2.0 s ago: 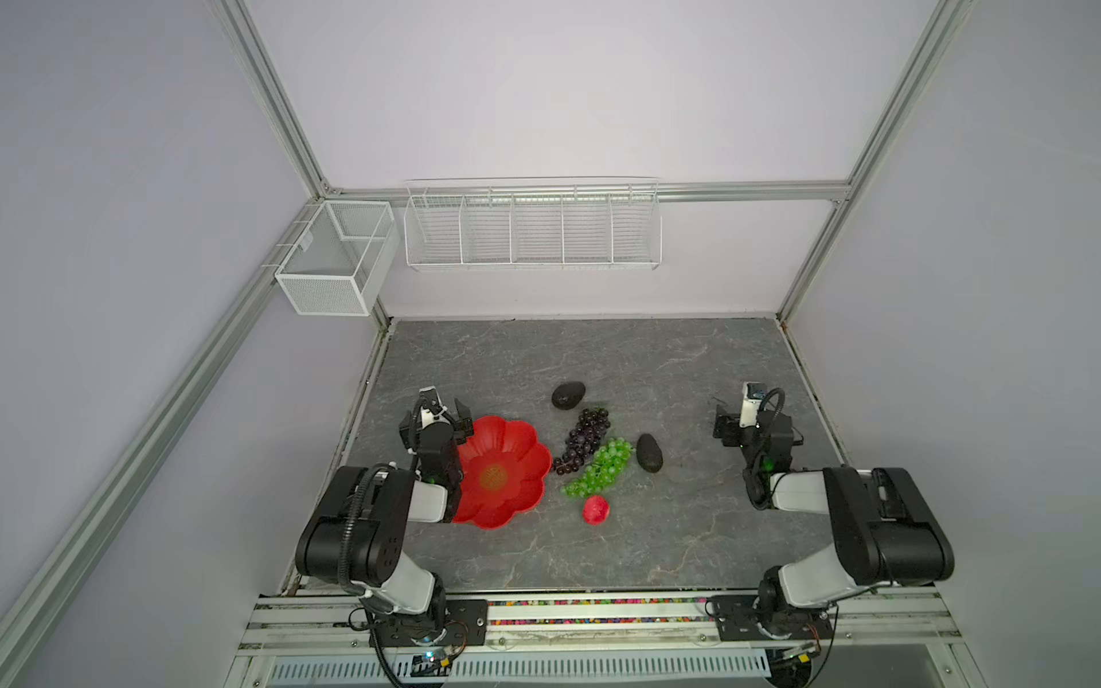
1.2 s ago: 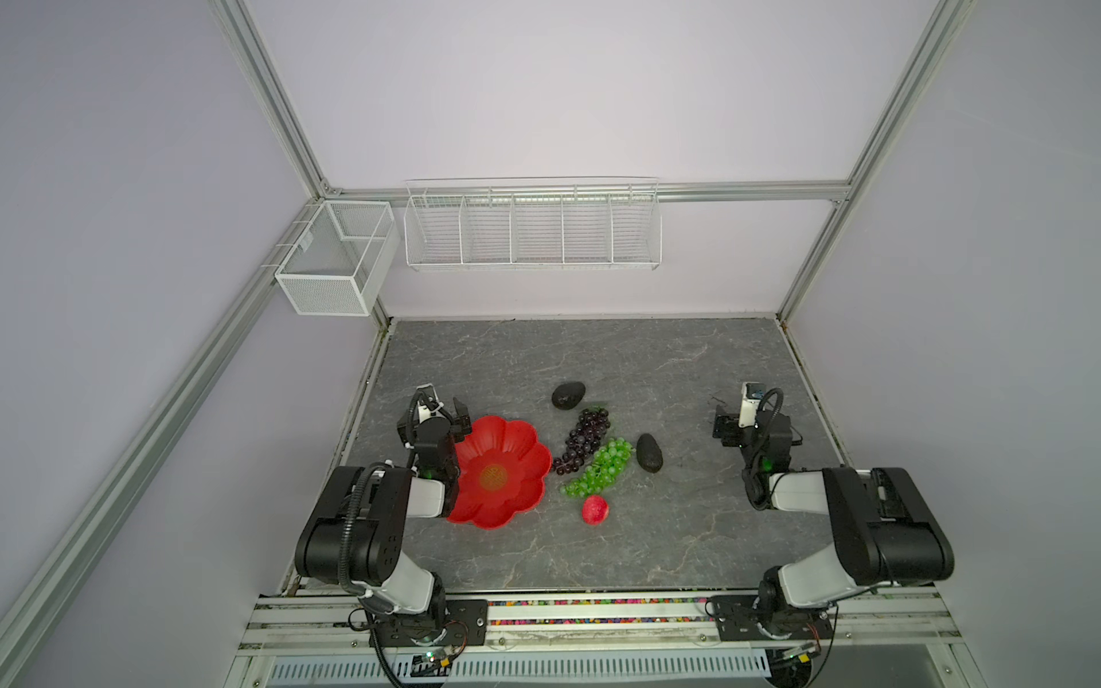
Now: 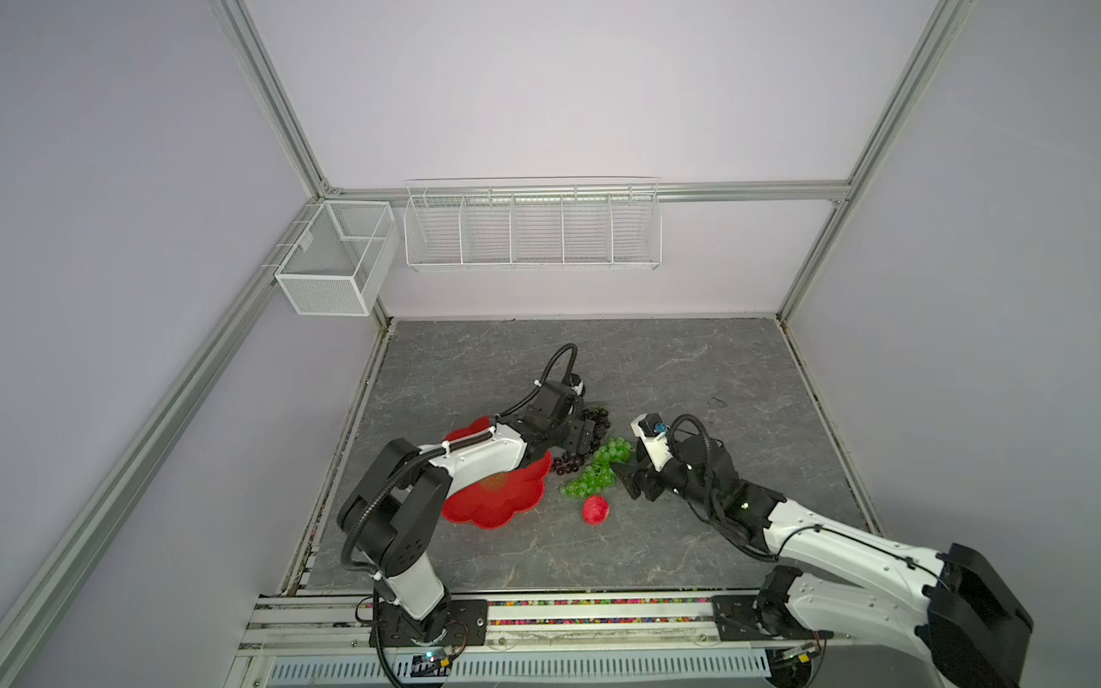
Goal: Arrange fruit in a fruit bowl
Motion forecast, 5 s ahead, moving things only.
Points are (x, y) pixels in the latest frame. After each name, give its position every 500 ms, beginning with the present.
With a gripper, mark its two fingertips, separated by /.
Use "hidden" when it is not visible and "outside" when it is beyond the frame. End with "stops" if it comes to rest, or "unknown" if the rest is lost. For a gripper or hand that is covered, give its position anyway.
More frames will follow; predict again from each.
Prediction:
dark purple grape bunch: (581, 440) (581, 440) (581, 440) (581, 440) (581, 440) (581, 440) (580, 437) (572, 427) (556, 402) hidden (489, 469)
robot's left gripper: (557, 418)/(590, 430) (574, 422)/(605, 433) (577, 428)/(603, 438) (581, 424)/(597, 430) (583, 415)/(604, 424) (578, 427)/(602, 436) (590, 427)/(598, 429) (583, 420)/(590, 422) (541, 392)/(547, 393) (483, 428)/(489, 428) (480, 457)/(484, 457)

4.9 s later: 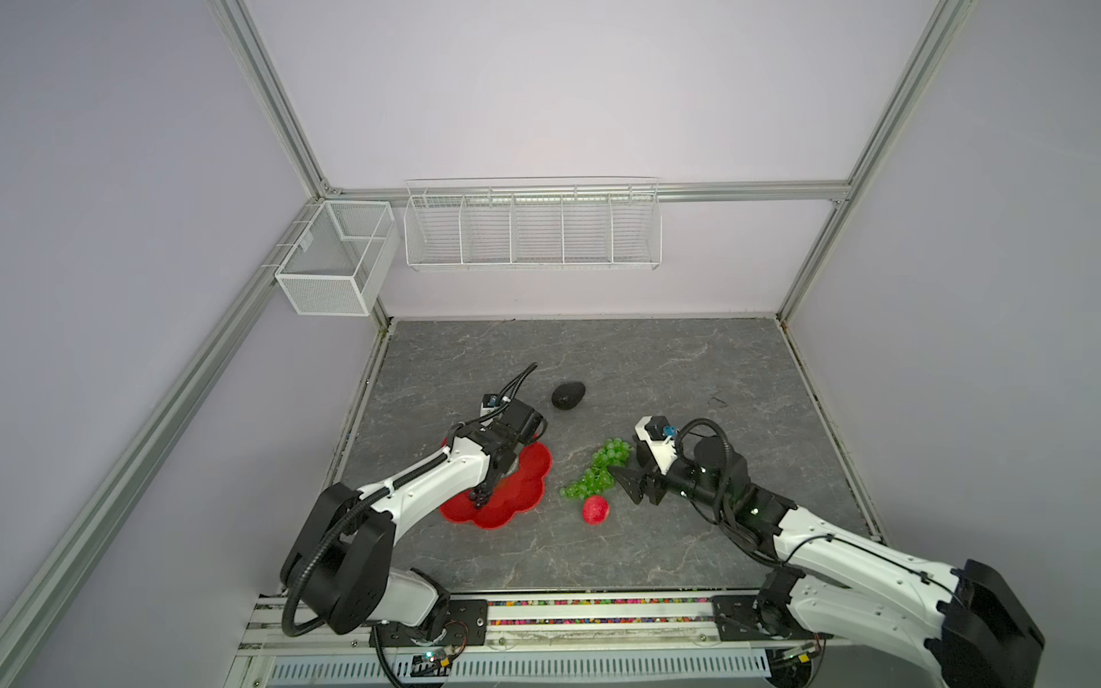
green grape bunch: (599, 468) (599, 468) (598, 468) (597, 469) (596, 468) hidden (549, 418) (529, 449) (519, 462) stops
robot's left gripper: (481, 453)/(486, 453) (478, 443)/(504, 441) (556, 431)/(587, 443) (598, 448)/(630, 470) (594, 449)/(620, 465) (592, 429)/(606, 437) (554, 399)/(571, 403) (517, 431)/(534, 431) (507, 439)/(540, 439) (549, 438)/(585, 447) (581, 493)/(615, 514)
robot's right gripper: (608, 466)/(632, 437) (608, 466)/(632, 437) (634, 442)/(664, 428) (662, 433)/(692, 430) (660, 434)/(690, 431) (660, 433)/(689, 429) (627, 456)/(649, 437) (609, 476)/(623, 447) (608, 478)/(622, 447) (611, 466)/(630, 440) (630, 467)/(653, 446)

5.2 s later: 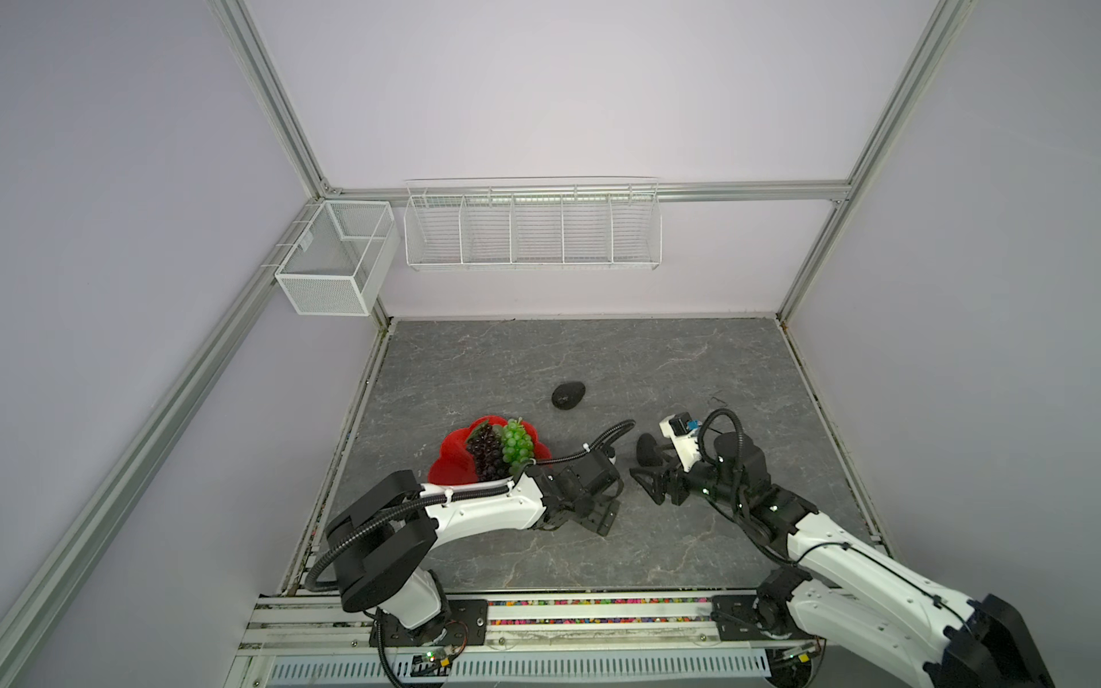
red apple: hidden hidden (578, 506) hidden hidden hidden hidden hidden hidden (461, 473) hidden
robot's left gripper: (578, 494)/(612, 514) (579, 499)/(603, 511) (556, 458)/(590, 469) (561, 488)/(594, 505) (562, 491)/(591, 505) (561, 463)/(584, 469) (448, 453)/(472, 444) (443, 468)/(473, 457) (490, 416)/(524, 413) (551, 378)/(581, 387) (561, 391)/(588, 403)
robot's right gripper: (630, 469)/(653, 448) (629, 469)/(653, 448) (617, 478)/(637, 455) (619, 475)/(639, 451) (620, 475)/(640, 452) (617, 478)/(636, 453) (580, 524)/(587, 489) (583, 519)/(592, 482) (622, 464)/(643, 445) stops

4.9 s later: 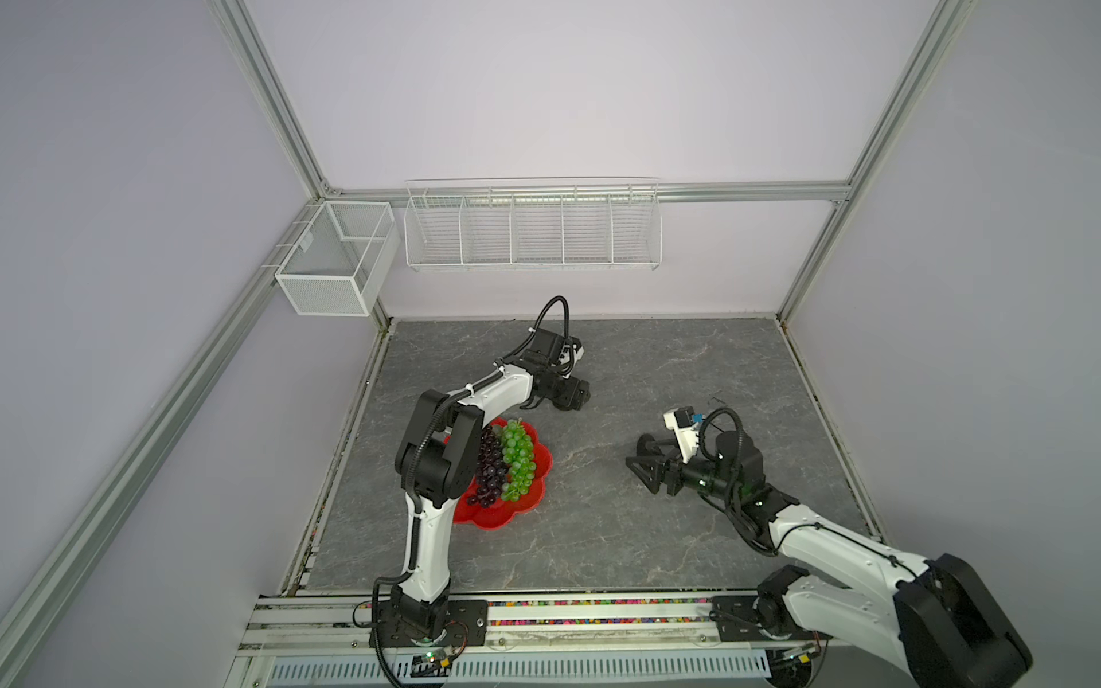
dark avocado: (568, 396) (566, 397) (559, 394) hidden hidden hidden (497, 499) (497, 499) hidden hidden hidden
robot's left gripper: (561, 387)/(589, 398) (562, 395)/(581, 403) (554, 391)/(573, 397) (496, 450)/(519, 451) (483, 485)/(507, 483) (484, 482)/(519, 483) (556, 432)/(589, 441) (618, 440)/(648, 453) (630, 447)/(661, 456) (636, 450)/(659, 454) (608, 437)/(629, 441)
robot's right gripper: (626, 458)/(645, 443) (625, 459)/(644, 443) (625, 459)/(644, 443) (613, 473)/(627, 453) (612, 475)/(627, 454) (614, 471)/(629, 451) (658, 442)/(684, 436) (691, 443)/(720, 446) (688, 445)/(717, 448) stops

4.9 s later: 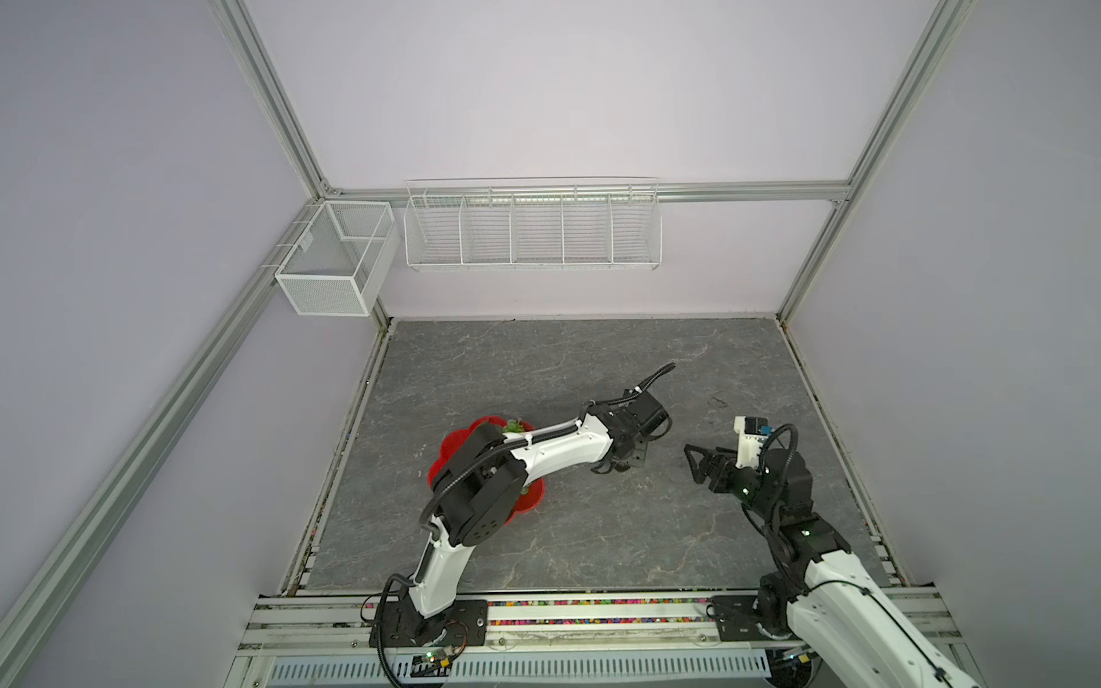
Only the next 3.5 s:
robot's left gripper: (614, 447)/(635, 452) (531, 430)/(553, 431) (464, 454)/(487, 451) (456, 463)/(489, 457) (444, 431)/(482, 424) (383, 452)/(420, 435) (405, 425)/(447, 412) (406, 417)/(449, 404)
robot's right gripper: (686, 445)/(713, 447) (622, 470)/(637, 457) (609, 479)/(621, 457) (611, 480)/(624, 458) (668, 441)/(695, 433) (730, 414)/(770, 423) (729, 408)/(767, 414) (727, 404)/(765, 410)

